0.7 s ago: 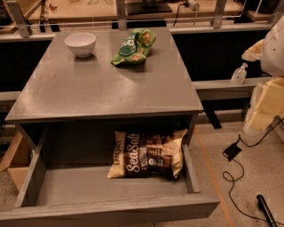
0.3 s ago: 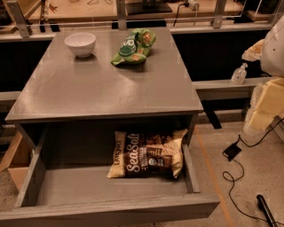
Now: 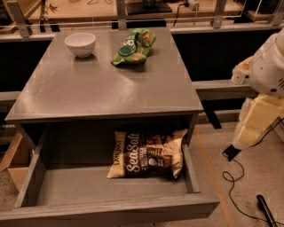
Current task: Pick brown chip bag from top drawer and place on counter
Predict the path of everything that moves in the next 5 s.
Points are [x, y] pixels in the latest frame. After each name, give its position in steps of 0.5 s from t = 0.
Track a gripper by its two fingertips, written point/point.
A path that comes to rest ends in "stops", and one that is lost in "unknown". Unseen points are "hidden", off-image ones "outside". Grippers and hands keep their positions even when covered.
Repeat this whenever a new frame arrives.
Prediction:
robot gripper: [239, 146]/[234, 72] [212, 170]/[212, 101] [198, 180]/[199, 115] [189, 184]/[190, 120] [175, 186]/[176, 126] [165, 184]/[168, 127] [158, 182]/[163, 129] [152, 179]/[160, 130] [147, 174]/[154, 140] [144, 168]/[148, 151] [151, 163]/[154, 153]

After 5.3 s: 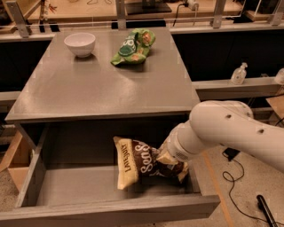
brown chip bag: [152, 161] [162, 153] [172, 151] [179, 151] [184, 143] [189, 129] [180, 111] [167, 95] [152, 83] [147, 81] [146, 82]
robot gripper: [158, 160]/[160, 153] [175, 153]/[177, 144] [183, 146]/[185, 138] [186, 141]/[188, 134] [193, 132]/[194, 125] [198, 118]/[199, 110] [188, 99]/[190, 92] [174, 82]/[176, 75] [157, 69]/[159, 62] [152, 67]/[154, 60] [150, 72]/[154, 52]

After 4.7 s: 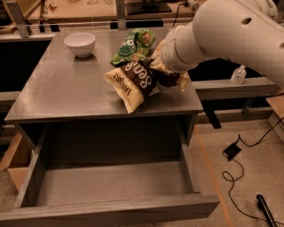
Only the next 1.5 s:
brown chip bag: [146, 80] [146, 83] [145, 86] [145, 88]
robot gripper: [150, 66]/[152, 59] [150, 74]/[154, 49] [150, 83]/[157, 39] [150, 88]/[158, 32]

